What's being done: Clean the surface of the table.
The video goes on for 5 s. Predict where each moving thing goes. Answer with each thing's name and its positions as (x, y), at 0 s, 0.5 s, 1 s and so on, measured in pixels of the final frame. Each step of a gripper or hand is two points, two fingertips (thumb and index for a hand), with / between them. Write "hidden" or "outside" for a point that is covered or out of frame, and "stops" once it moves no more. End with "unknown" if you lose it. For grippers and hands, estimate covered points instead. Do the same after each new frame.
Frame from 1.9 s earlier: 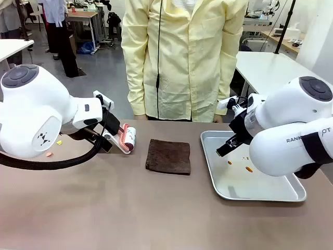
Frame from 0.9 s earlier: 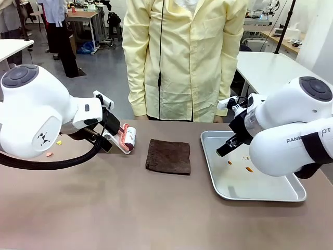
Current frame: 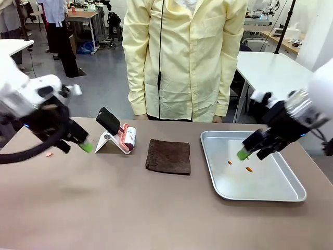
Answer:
robot's left gripper: (89, 149)/(69, 150) (16, 116)/(13, 136) outside outside (1, 114)/(3, 138) (61, 97)/(49, 113) (102, 109)/(83, 116) (106, 115)/(87, 123) (101, 115)/(82, 124) (103, 114)/(84, 124) (109, 114)/(90, 124)
robot's right gripper: (258, 156)/(240, 153) (313, 139)/(314, 115) outside outside outside (287, 127)/(277, 111) (220, 144)/(201, 133) (195, 163)/(172, 152) (197, 158)/(176, 147) (199, 159)/(177, 149) (194, 152)/(171, 146)

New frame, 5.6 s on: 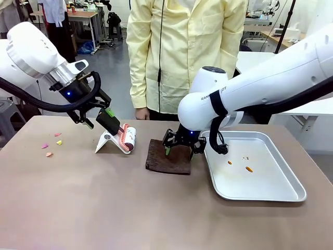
pink lint roller with black handle: (118, 130) (118, 130) (118, 130) (118, 130) (118, 129) (120, 125) (122, 121) (115, 117) (77, 111) (46, 119) (14, 127)
brown cloth: (169, 157) (169, 157) (169, 157) (169, 157) (169, 156) (169, 155) (169, 154) (176, 151) (210, 144) (252, 144) (295, 143)
robot's left gripper: (114, 118)/(95, 128) (119, 118)/(100, 128) (119, 118)/(100, 128) (118, 117)/(100, 127) (115, 121)/(110, 124) (115, 121)/(111, 124) (116, 120)/(112, 122) (111, 108)/(108, 111) (58, 103)/(58, 108) outside outside
robot's right gripper: (189, 159)/(168, 153) (190, 160)/(168, 154) (192, 161)/(170, 155) (191, 161)/(170, 155) (182, 161)/(178, 160) (180, 159)/(176, 158) (179, 158)/(178, 157) (173, 135)/(171, 133) (218, 135)/(218, 133) (283, 122)/(283, 119) (322, 131)/(323, 129)

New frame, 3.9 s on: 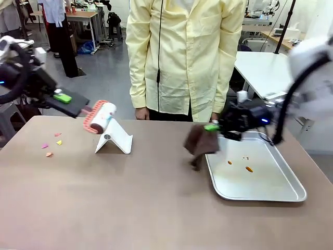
pink lint roller with black handle: (84, 110) (52, 118) (21, 126) (2, 131) (2, 132) (3, 133) (3, 133) (3, 133) (10, 137) (17, 142) (22, 144)
brown cloth: (201, 144) (244, 144) (286, 143) (312, 143) stops
hand on the left: (149, 118)/(145, 122) (149, 119)/(144, 123) (148, 119)/(144, 124) (148, 120)/(144, 125) (148, 121)/(144, 125) (147, 116)/(143, 118) (95, 97)/(79, 100) (96, 100)/(74, 105) (96, 101)/(75, 107) (96, 103)/(77, 109) (108, 108)/(94, 113)
robot's left gripper: (70, 102)/(69, 107) (7, 116)/(10, 121) outside outside outside outside outside outside outside outside (0, 144)/outside
robot's right gripper: (205, 132)/(205, 130) (268, 123)/(269, 121) (322, 129)/(322, 127) (321, 134)/(322, 132) stops

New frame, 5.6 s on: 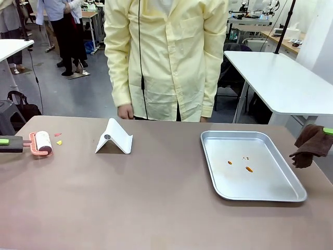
pink lint roller with black handle: (25, 144) (37, 140) (50, 136) (47, 132) (28, 126) (12, 137) (3, 142) (7, 138) (21, 119) (22, 119) (22, 128)
magenta paper scrap: hidden hidden (73, 130) hidden (57, 121) (34, 132) (23, 137) (30, 133) (46, 117) (45, 118) hidden
orange paper scrap: (49, 154) (60, 147) (70, 140) (73, 139) (56, 131) (29, 144) (16, 150) (25, 145) (43, 124) (43, 126) (45, 134)
yellow paper scrap: (59, 142) hidden hidden (70, 132) hidden hidden hidden hidden hidden hidden hidden
hand on the left: (132, 117)/(128, 120) outside outside outside (132, 126)/(128, 130) (141, 126)/(137, 130) (147, 125)/(143, 130) (149, 125)/(145, 130) (148, 124)/(144, 129) stops
hand on the right: (200, 126)/(203, 131) (201, 126)/(204, 131) (202, 126)/(204, 131) (202, 125)/(204, 130) (204, 126)/(207, 131) (211, 128)/(214, 133) (215, 130)/(217, 134) outside outside outside outside
robot's left gripper: (6, 143)/(5, 148) (20, 139)/(19, 144) (38, 133)/(36, 138) (45, 132)/(43, 136) (15, 125)/(16, 130) outside outside outside outside (2, 114)/(1, 119) (4, 124)/(3, 128)

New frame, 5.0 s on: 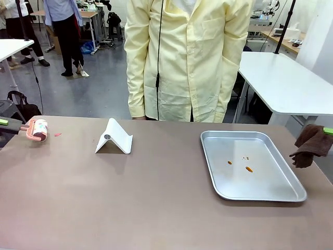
pink lint roller with black handle: (22, 128) (28, 129) (40, 127) (54, 126) (44, 119) (16, 139) (4, 151) stops
brown cloth: (312, 144) (312, 144) (312, 144) (312, 144) (312, 144) (312, 144) (312, 144) (312, 144) (312, 144) (312, 145) (300, 145)
magenta paper scrap: hidden hidden hidden (72, 124) (66, 116) (40, 136) (23, 147) stops
orange paper scrap: (45, 134) hidden hidden (69, 132) (62, 126) (31, 151) (11, 163) stops
red paper scrap: (58, 134) (58, 134) hidden (69, 125) (62, 117) (35, 137) (16, 148) stops
robot's left gripper: (4, 124)/(3, 128) (12, 126)/(10, 130) (26, 124)/(25, 128) (43, 121)/(41, 125) (36, 115)/(35, 120) outside outside outside stops
robot's right gripper: (322, 133)/(322, 131) (322, 133)/(322, 131) (322, 133)/(322, 131) (322, 133)/(322, 131) (322, 133)/(322, 131) (322, 133)/(322, 131) (322, 133)/(322, 131) (322, 133)/(322, 131) (322, 133)/(322, 131) (322, 133)/(322, 131) (310, 130)/(310, 128)

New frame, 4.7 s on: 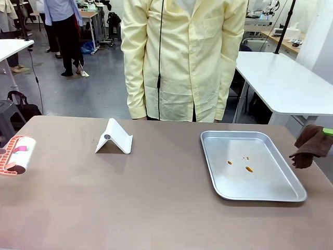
brown cloth: (312, 145) (291, 145) (271, 145) (266, 155) (260, 159) (254, 161) (246, 163) (233, 166) (229, 167) (236, 165) (248, 163)
robot's right gripper: (321, 133)/(322, 132) (297, 125)/(296, 123) (272, 136)/(271, 136) (269, 146)/(267, 145) (256, 158)/(254, 158) (255, 161)/(254, 161) (244, 163)/(243, 163) (231, 167)/(230, 167) (228, 168)/(226, 168) (236, 166)/(235, 166) (252, 163)/(251, 163)

